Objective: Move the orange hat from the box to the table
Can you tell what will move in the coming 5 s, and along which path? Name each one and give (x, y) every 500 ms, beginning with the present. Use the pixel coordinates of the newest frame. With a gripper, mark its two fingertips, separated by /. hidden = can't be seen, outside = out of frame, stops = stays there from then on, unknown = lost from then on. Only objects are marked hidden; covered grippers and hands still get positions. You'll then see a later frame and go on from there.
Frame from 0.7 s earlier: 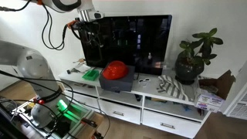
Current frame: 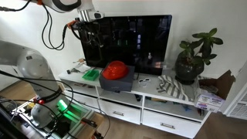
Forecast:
orange hat: (115, 70) (115, 70) (115, 70) (115, 70) (115, 70) (115, 70) (115, 71) (116, 71) (117, 71) (124, 69) (135, 66)
gripper: (103, 50)/(95, 48) (102, 53)/(94, 50) (106, 57)/(99, 53) (113, 61)/(107, 57) (118, 66)/(113, 61) (120, 69)/(116, 64) (120, 69)/(117, 66) (119, 68)/(118, 66) (119, 67)/(119, 66) (126, 63)/(126, 63) (139, 60)/(139, 60)

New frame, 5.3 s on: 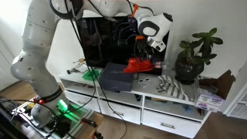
orange hat: (139, 65) (140, 68) (144, 70) (147, 73) (147, 75) (147, 78) (147, 81) stops
gripper: (141, 61)/(141, 60) (142, 63)/(142, 62) (146, 67)/(146, 67) (151, 69)/(151, 69) (150, 72)/(150, 71) (149, 75)/(150, 75) (148, 79)/(148, 78) (148, 75)/(149, 70) (160, 72)/(157, 65) (173, 66)/(164, 60) (175, 66)/(164, 61)

